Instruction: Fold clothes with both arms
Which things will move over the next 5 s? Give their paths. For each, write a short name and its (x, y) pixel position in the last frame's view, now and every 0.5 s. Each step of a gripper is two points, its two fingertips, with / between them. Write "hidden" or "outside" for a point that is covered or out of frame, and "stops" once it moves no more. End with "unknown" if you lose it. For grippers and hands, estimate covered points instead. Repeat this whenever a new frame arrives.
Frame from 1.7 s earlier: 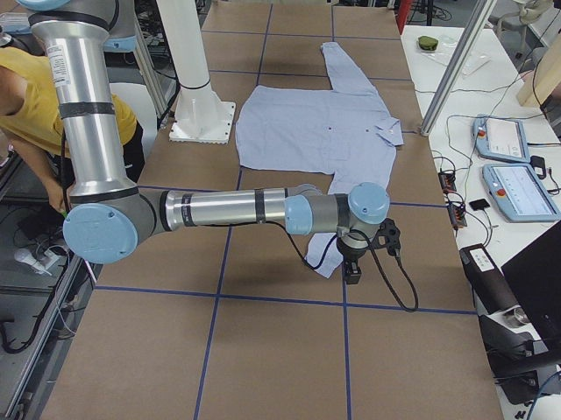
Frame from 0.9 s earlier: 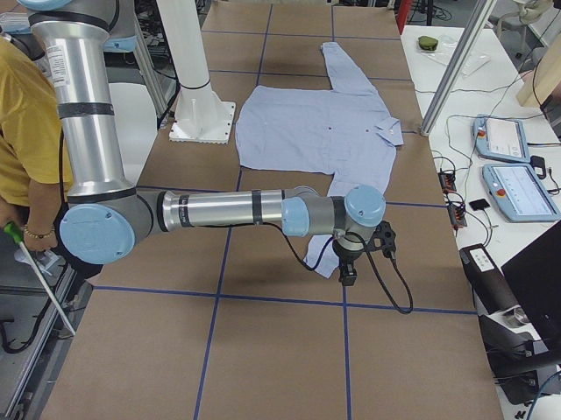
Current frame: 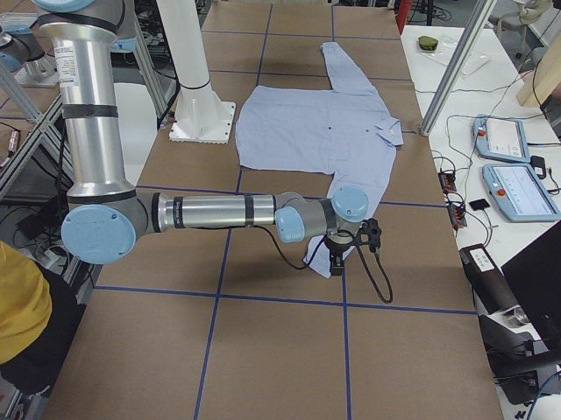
robot's right gripper: (331, 244)/(334, 271) (326, 233)/(319, 257) (318, 238)/(307, 259) (314, 246)/(302, 265) (314, 249)/(303, 266) (314, 251)/(305, 265) (313, 254)/(308, 261) (315, 248)/(315, 248) (337, 210)/(337, 210) (351, 159)/(351, 159) (350, 115)/(350, 115)

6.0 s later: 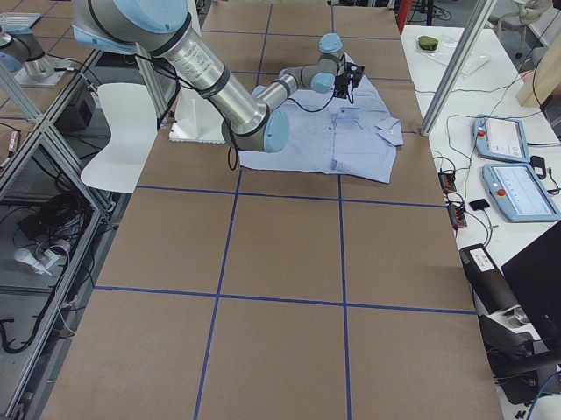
robot's left gripper: outside/(331, 5) (336, 0)/(331, 8) (332, 20)/(332, 26) (325, 36)/(327, 41) (325, 40)/(326, 43) (325, 43)/(326, 45) (324, 45)/(325, 47) (332, 46)/(332, 46) (346, 55)/(346, 55) (344, 86)/(344, 86) (338, 117)/(338, 117)
robot's right gripper: (347, 97)/(346, 97) (349, 85)/(342, 98) (355, 91)/(345, 107) (360, 107)/(349, 123) (361, 111)/(350, 127) (362, 112)/(350, 128) (362, 112)/(350, 128) (364, 115)/(352, 132) (364, 145)/(353, 163) (363, 175)/(353, 196) (360, 187)/(350, 207)

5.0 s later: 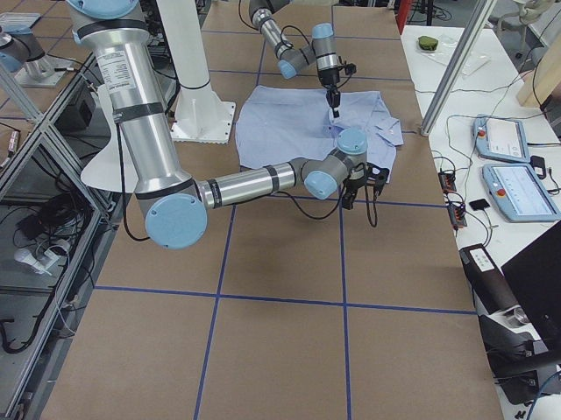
robot's left gripper: (339, 116)/(339, 116) (331, 131)/(331, 131) (328, 133)/(331, 133) (322, 112)/(327, 112) (327, 84)/(328, 85) (331, 74)/(330, 77) stops
robot's right gripper: (360, 186)/(351, 207) (359, 189)/(350, 210) (359, 187)/(350, 208) (336, 158)/(326, 177) (291, 140)/(279, 156) (259, 143)/(245, 157) (251, 152)/(237, 164) (250, 155)/(237, 166) (250, 157)/(238, 166) (248, 160)/(240, 167) (247, 162)/(241, 166)

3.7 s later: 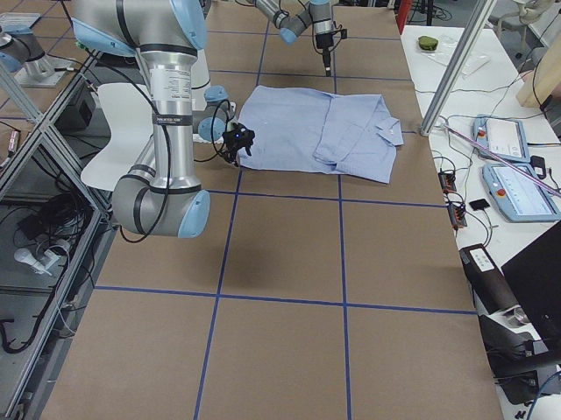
robot's left gripper: (330, 74)/(330, 77) (330, 74)/(330, 77) (329, 74)/(330, 77) (329, 74)/(330, 77) (310, 76)/(313, 79) (277, 83)/(281, 86) (263, 86)/(267, 91) (260, 87)/(264, 93) stops

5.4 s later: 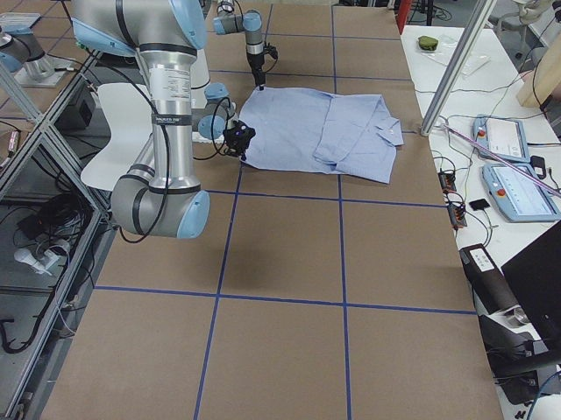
light blue shirt: (319, 133) (319, 133) (319, 133) (319, 133) (319, 132) (320, 132) (324, 132) (335, 133) (343, 134) (348, 135) (351, 136)
robot's left gripper: (259, 85)/(263, 90) (260, 85)/(263, 90) (262, 87)/(263, 89) (263, 86)/(263, 86) (261, 82)/(261, 82) (257, 78)/(257, 78) (264, 75)/(264, 75) (289, 67)/(289, 67) (309, 57)/(309, 57) (325, 57)/(325, 57) (342, 70)/(343, 70)
robot's right gripper: (245, 160)/(245, 160) (245, 160)/(245, 160) (245, 160)/(245, 160) (245, 161)/(245, 161) (244, 162)/(244, 162) (243, 161)/(243, 161) (258, 152)/(258, 152) (287, 143)/(287, 143) (315, 135)/(315, 136) (341, 139)/(340, 139) (361, 149)/(360, 149)

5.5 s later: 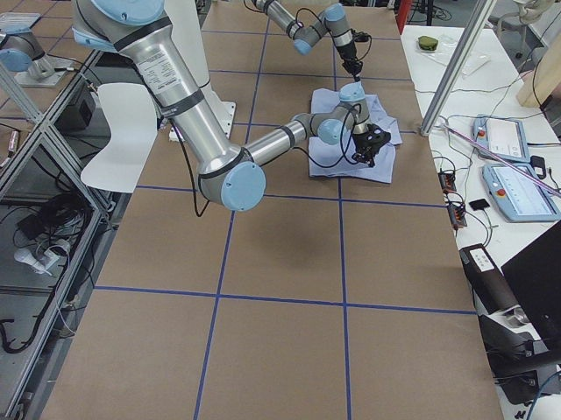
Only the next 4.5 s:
light blue shirt: (352, 136) (354, 136) (355, 136) (355, 136) (355, 136) (355, 136) (355, 137) (354, 137) (353, 138) (337, 144)
robot's left gripper: (358, 81)/(358, 81) (370, 87)/(370, 87) (372, 86)/(377, 88) (366, 77)/(372, 79) (362, 72)/(369, 74) stops
robot's right gripper: (372, 165)/(371, 165) (380, 174)/(380, 174) (387, 174)/(383, 178) (391, 154)/(376, 168) (350, 162)/(334, 176) (334, 165)/(317, 177) (330, 167)/(315, 178) (327, 171)/(316, 178) (319, 172)/(318, 172) (288, 159)/(288, 159)

